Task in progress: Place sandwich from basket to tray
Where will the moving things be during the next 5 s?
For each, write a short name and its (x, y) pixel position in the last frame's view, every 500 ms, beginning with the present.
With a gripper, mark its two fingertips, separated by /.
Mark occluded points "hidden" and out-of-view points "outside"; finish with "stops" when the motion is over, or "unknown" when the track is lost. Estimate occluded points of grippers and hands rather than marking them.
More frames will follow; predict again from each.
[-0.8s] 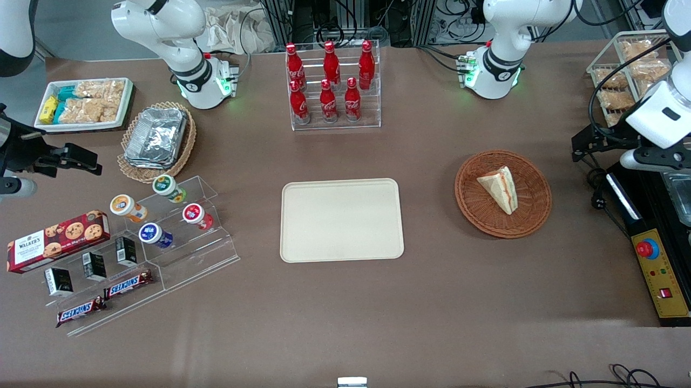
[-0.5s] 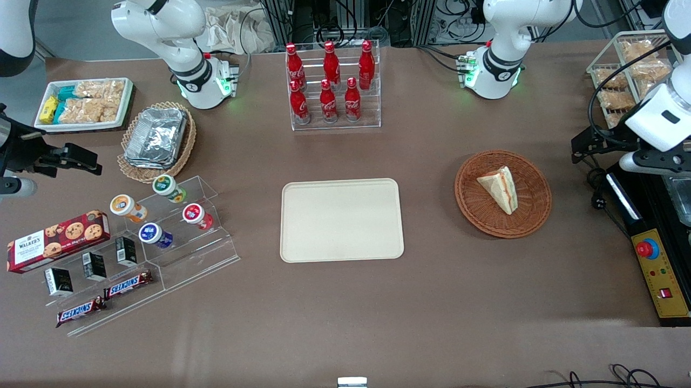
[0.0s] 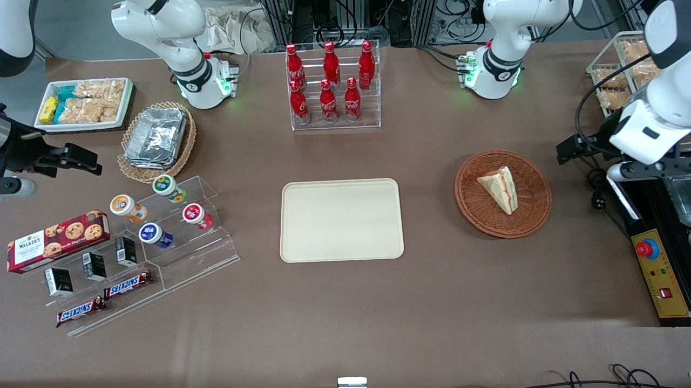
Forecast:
wrapped triangular sandwich: (500, 189) (500, 189) (500, 189) (500, 189) (500, 189) (500, 189) (508, 191) (490, 180) (470, 168) (444, 178) (417, 197)
gripper: (559, 162)/(600, 158) (528, 171)/(559, 157) (513, 179)/(538, 163) (501, 183)/(523, 168) (494, 189)/(515, 175) (494, 190)/(508, 180) (504, 189)/(509, 185) (517, 171)/(525, 167) (479, 144)/(489, 143) (415, 163)/(424, 162) (390, 199)/(398, 198)

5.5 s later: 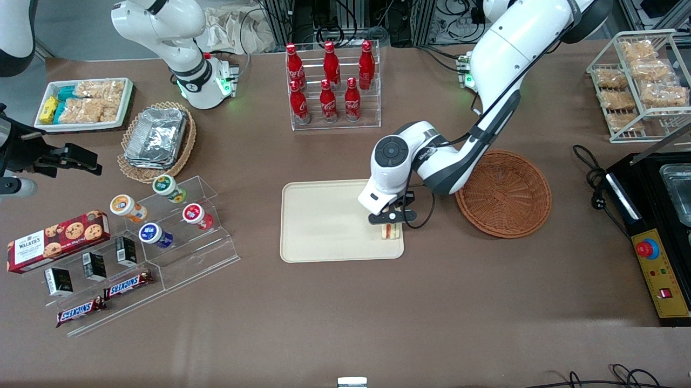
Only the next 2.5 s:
gripper: (385, 209)/(392, 208) (381, 211)/(389, 211) (369, 218)/(397, 216) (392, 202)/(425, 192) (481, 171)/(519, 161) (558, 139)/(601, 141)

